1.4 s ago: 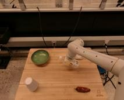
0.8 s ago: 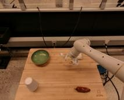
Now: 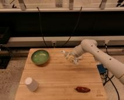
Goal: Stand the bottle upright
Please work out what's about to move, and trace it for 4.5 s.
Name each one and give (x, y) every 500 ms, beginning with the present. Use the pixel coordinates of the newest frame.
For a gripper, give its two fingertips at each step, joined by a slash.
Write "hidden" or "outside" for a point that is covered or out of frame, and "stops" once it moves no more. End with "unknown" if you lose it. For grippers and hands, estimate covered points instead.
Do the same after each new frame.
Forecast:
clear plastic bottle: (71, 58) (70, 57) (72, 57) (73, 57) (74, 58) (75, 58) (76, 59) (76, 59) stops
robot's right gripper: (68, 58)/(68, 57) (68, 57)/(68, 56) (70, 57)/(70, 56) (71, 56)/(71, 56) (72, 57)/(73, 56) (74, 57)/(74, 57) (74, 58)/(75, 57) (74, 61)/(77, 55) (74, 63)/(78, 54) (74, 63)/(78, 54)

